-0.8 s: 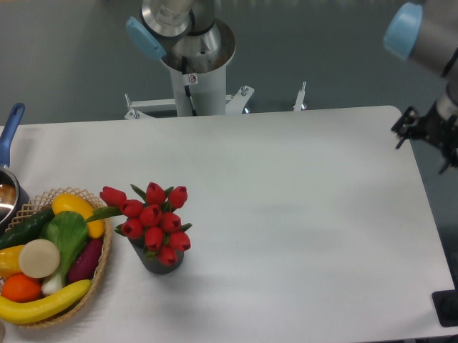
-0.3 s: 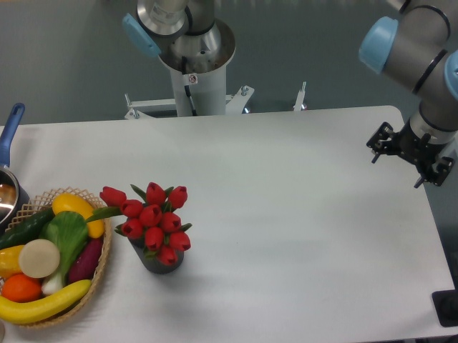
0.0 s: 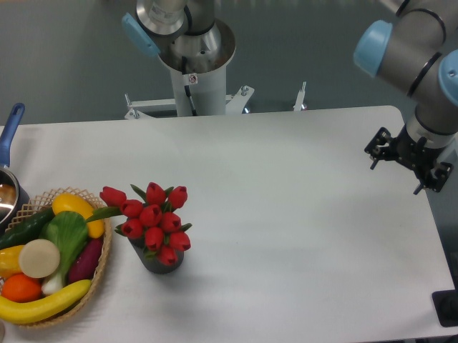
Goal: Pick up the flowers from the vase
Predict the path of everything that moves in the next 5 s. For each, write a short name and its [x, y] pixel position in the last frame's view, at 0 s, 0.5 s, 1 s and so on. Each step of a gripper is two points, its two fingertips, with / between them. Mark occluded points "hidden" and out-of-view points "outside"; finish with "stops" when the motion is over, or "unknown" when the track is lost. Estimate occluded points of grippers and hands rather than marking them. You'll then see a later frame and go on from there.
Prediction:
gripper: [414, 189]/[374, 167] [399, 195]/[359, 173] [338, 189]/[301, 168] [288, 186]/[250, 162] [235, 200]/[201, 170] [210, 206]/[179, 173] [190, 218]/[162, 183] [174, 229]/[148, 192] [162, 231]/[146, 208] [157, 226]/[154, 222] [155, 223]/[153, 220]

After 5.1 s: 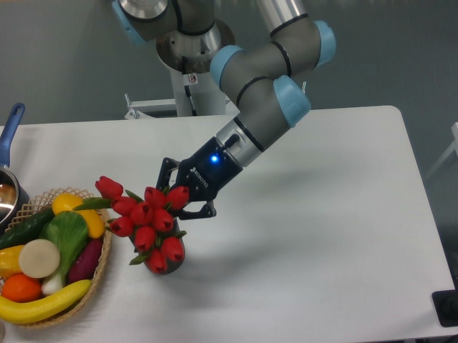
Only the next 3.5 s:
red tulip bouquet: [145, 221] [143, 209] [152, 196] [169, 182] [202, 167] [267, 162] [324, 180] [348, 191]
gripper: [155, 221]/[152, 219] [150, 212]/[148, 209] [153, 203]/[150, 200] [169, 192]/[166, 189] [200, 179]/[196, 176] [264, 170]/[260, 168] [324, 182]/[320, 181] [356, 180]/[352, 179]

